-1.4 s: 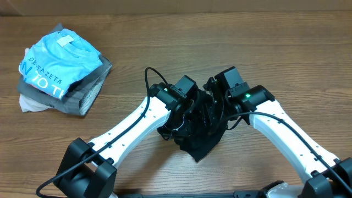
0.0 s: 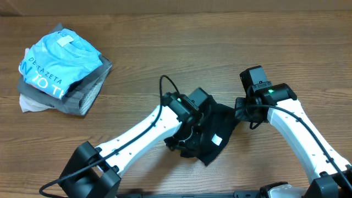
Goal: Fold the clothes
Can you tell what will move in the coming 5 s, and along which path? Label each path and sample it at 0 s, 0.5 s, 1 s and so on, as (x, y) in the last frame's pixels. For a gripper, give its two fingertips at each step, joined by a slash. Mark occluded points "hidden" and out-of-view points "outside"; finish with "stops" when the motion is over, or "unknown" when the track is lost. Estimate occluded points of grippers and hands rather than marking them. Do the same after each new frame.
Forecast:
robot's left gripper: (181, 148)/(197, 152) (168, 136)/(184, 137) (156, 119)/(176, 121) (154, 123)/(175, 126) (154, 122)/(176, 124) (154, 121)/(176, 124) (154, 121)/(178, 124) (163, 129)/(180, 131) (171, 128)/(184, 131) stops
robot's right gripper: (246, 116)/(250, 116) (230, 127)/(241, 128) (218, 135)/(224, 137) (220, 135)/(232, 137) (214, 138)/(224, 140) (228, 145)/(228, 145) (240, 138)/(251, 140) (216, 132)/(224, 132) (206, 143)/(213, 141) (203, 147)/(208, 145) (225, 148)/(225, 148)

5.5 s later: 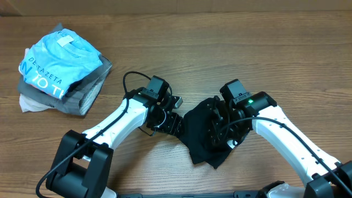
black garment with white tag: (209, 131) (208, 132) (207, 132) (206, 132) (202, 131) (198, 131) stops
robot's left gripper: (170, 129)/(183, 131) (165, 126)/(179, 128) (166, 126)/(180, 128) (178, 127)/(187, 131) (187, 135)/(187, 135) (171, 133)/(171, 133) (160, 133)/(173, 133) (165, 133)/(165, 133) (165, 133)/(166, 133) (159, 132)/(171, 133) (159, 132)/(171, 133)
robot's right gripper: (210, 141)/(220, 138) (201, 153)/(205, 151) (220, 146)/(220, 146) (222, 143)/(222, 143) (222, 143)/(222, 143) (221, 145)/(222, 144) (219, 136)/(231, 135) (225, 127)/(230, 128) (234, 123)/(247, 127) (228, 127)/(232, 128) (234, 113)/(239, 114)

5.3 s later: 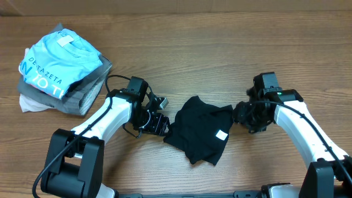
black garment with white tag: (200, 129) (200, 129) (200, 129) (201, 130) (205, 132) (208, 134) (209, 133) (213, 132) stops
robot's left gripper: (159, 131)/(171, 133) (159, 131)/(172, 132) (159, 131)/(172, 132) (159, 131)/(172, 132) (159, 131)/(172, 132) (173, 135)/(185, 136) (181, 124)/(193, 124) (179, 124)/(193, 124) (179, 127)/(198, 126) (188, 135)/(206, 128) (193, 130)/(207, 123)
robot's right gripper: (233, 122)/(245, 126) (210, 139)/(222, 143) (211, 154)/(225, 158) (214, 152)/(217, 152) (235, 153)/(235, 153) (228, 149)/(243, 154) (228, 158)/(228, 158) (247, 146)/(247, 146) (245, 137)/(257, 142) (238, 130)/(238, 130) (232, 141)/(232, 141)

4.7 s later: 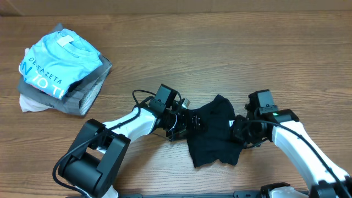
black garment with white tag: (215, 132) (215, 131) (215, 131) (215, 129) (214, 125) (173, 107) (106, 82) (54, 63) (57, 68) stops
robot's left gripper: (189, 136)/(207, 127) (196, 130)/(205, 126) (187, 140)/(205, 130) (194, 131)/(210, 128) (208, 124)/(209, 124) (177, 82)/(177, 82) (60, 27)/(60, 27) (38, 80)/(44, 69) (27, 96)/(39, 75) (30, 54)/(60, 46) (67, 101)/(110, 110)
robot's right gripper: (235, 137)/(235, 137) (232, 141)/(232, 141) (232, 141)/(232, 141) (231, 140)/(231, 140) (231, 142)/(231, 142) (238, 109)/(238, 109) (239, 112)/(239, 112) (239, 112)/(239, 112) (240, 114)/(240, 114) (243, 92)/(243, 92) (254, 90)/(286, 81)

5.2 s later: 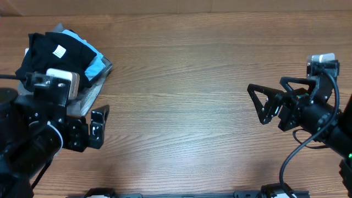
robot's left gripper: (65, 98)/(107, 106) (64, 97)/(107, 105) (64, 97)/(107, 105) (64, 97)/(107, 105) (64, 97)/(107, 105) (64, 97)/(107, 105) (61, 95)/(104, 102) (81, 74)/(119, 85) (91, 104)/(125, 113) (99, 111)/(130, 119) (103, 113)/(132, 121)
robot's right gripper: (252, 90)/(284, 82) (251, 93)/(282, 86) (282, 103)/(330, 89) (248, 123)/(279, 114) (242, 125)/(271, 116) stops

